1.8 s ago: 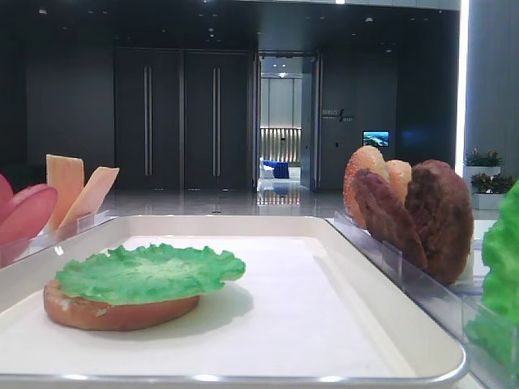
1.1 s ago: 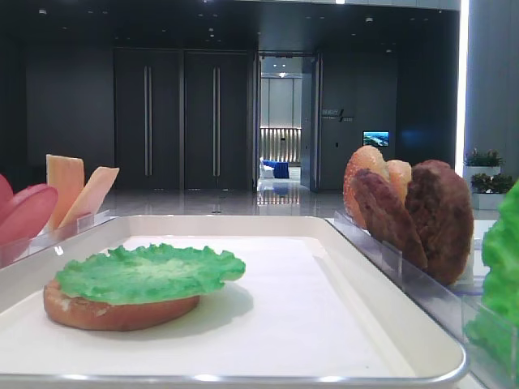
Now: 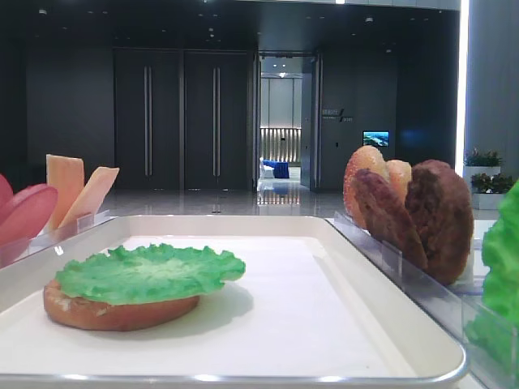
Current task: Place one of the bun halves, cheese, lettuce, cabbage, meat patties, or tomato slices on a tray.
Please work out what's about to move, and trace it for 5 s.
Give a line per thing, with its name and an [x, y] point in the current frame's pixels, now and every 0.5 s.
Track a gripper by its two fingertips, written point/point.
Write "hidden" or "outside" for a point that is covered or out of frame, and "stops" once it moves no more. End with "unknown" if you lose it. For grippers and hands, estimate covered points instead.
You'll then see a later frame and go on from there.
red tomato slice: [19, 225] [19, 225] [19, 225] [19, 225] [18, 225] [18, 225] [15, 222] [61, 166] [108, 174] [128, 200] [126, 210]
robot's left gripper: outside outside outside outside/[60, 102] outside/[57, 161] outside/[51, 205] [14, 217]/[22, 218] [51, 155]/[59, 155] [115, 144]/[122, 141] [120, 186]/[128, 182] [117, 199]/[124, 195]

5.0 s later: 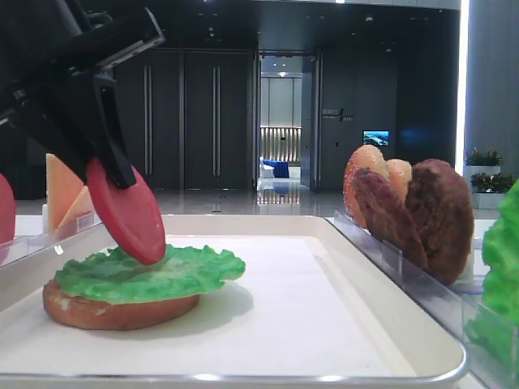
red tomato slice: [126, 211] [127, 211] [143, 216] [160, 219] [165, 216] [170, 211] [174, 216] [196, 205] [197, 207] [187, 214] [177, 225]
green lettuce leaf: [150, 274] [151, 274] [167, 273] [183, 271] [187, 271] [185, 271] [188, 271] stops
bottom bun half: [122, 301] [122, 301] [139, 299] [156, 297] [159, 297] [157, 297] [161, 297] stops
robot's left gripper: [117, 199]/[124, 195] [118, 199]/[125, 196] [134, 206]/[141, 202] [148, 210]/[155, 206] [155, 207]/[162, 202] [163, 200]/[170, 196] [166, 207]/[172, 203] [188, 194]/[194, 189] [188, 196]/[194, 190] [174, 206]/[181, 201] [162, 216]/[192, 193]

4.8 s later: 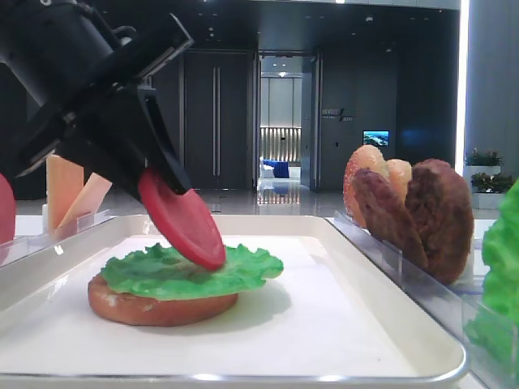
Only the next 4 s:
red tomato slice: [182, 219] [170, 233] [159, 248] [147, 262] stops
robot's left gripper: [169, 210]/[185, 198] [145, 227]/[195, 191] [90, 251]/[162, 209] [62, 176]/[141, 140] outside/[69, 42] outside outside stops

